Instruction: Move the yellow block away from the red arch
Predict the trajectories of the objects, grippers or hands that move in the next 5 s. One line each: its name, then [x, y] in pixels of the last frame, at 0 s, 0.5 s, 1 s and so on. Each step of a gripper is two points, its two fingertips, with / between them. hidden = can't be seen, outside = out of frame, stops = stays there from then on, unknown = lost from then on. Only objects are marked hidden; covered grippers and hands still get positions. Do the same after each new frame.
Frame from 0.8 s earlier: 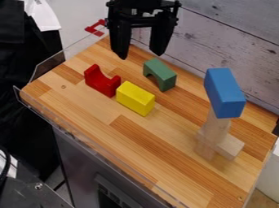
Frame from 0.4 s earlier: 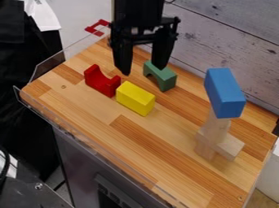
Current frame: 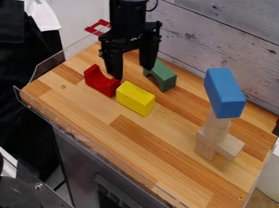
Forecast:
yellow rectangular block: [136, 98] [136, 98] [136, 98] [136, 98] [134, 91] [136, 83] [139, 103] [137, 122] [137, 132] [140, 131] [142, 130]
black robot gripper: [118, 79]/[148, 70] [121, 89]/[148, 79] [126, 96]/[149, 85] [129, 99]/[148, 89] [126, 90]/[145, 84] [123, 77]/[150, 78] [127, 95]/[152, 102] [126, 113]/[150, 122] [124, 113]/[150, 121] [120, 84]/[154, 91] [116, 56]/[157, 60]

